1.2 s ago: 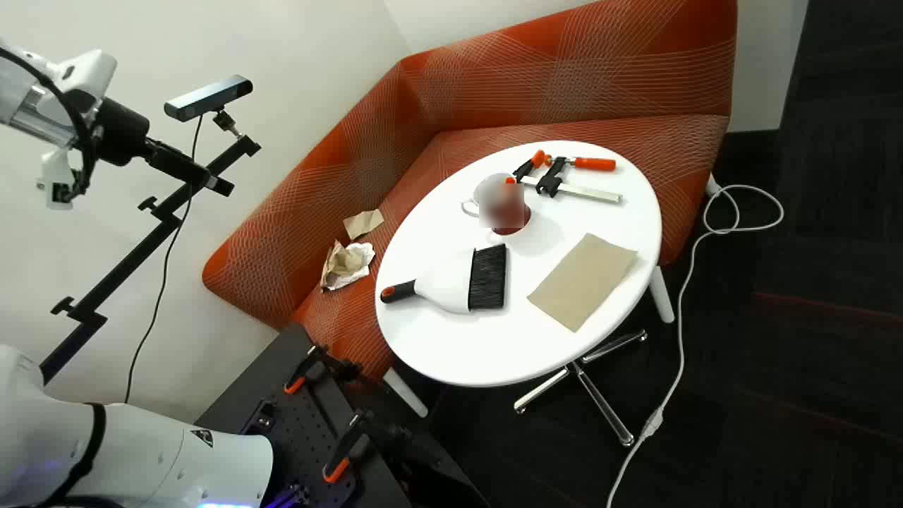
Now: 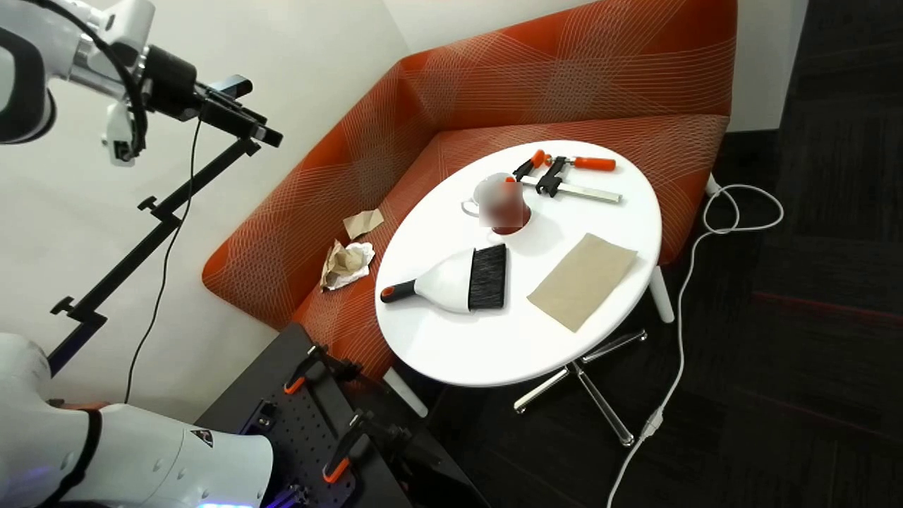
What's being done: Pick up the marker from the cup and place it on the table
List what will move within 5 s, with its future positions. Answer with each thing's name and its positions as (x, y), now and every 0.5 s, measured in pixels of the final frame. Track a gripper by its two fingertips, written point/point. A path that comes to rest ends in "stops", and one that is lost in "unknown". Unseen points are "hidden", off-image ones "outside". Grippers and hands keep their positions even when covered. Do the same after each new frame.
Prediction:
gripper: (281, 139)/(266, 124) (367, 135)/(354, 115) (413, 147)/(403, 124) (416, 150)/(406, 126) (444, 171)/(437, 144) (465, 181)/(462, 160) (472, 188)/(472, 170) (483, 190)/(483, 175) (491, 195)/(491, 183) (497, 199)/(497, 187) (506, 202)/(505, 191)

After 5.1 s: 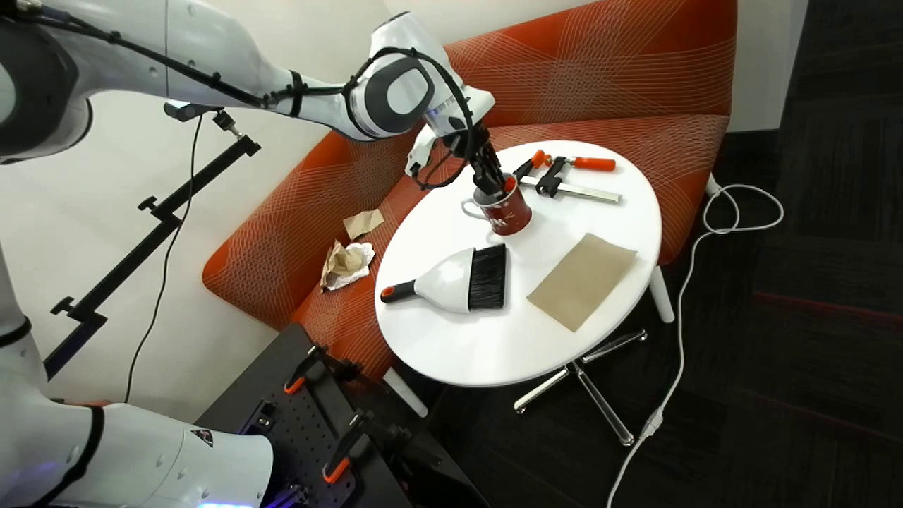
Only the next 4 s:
red-capped marker: (511, 203) (507, 195) (488, 157) (453, 164) (425, 175) (432, 205) (438, 213) (453, 226) (453, 227)
gripper: (507, 202)/(507, 192) (505, 193)/(505, 188) (491, 154)/(490, 149) (445, 141)/(444, 137) (429, 174)/(426, 171) (437, 201)/(434, 199) (442, 210)/(438, 208) (449, 203)/(435, 198) (451, 196)/(432, 191)

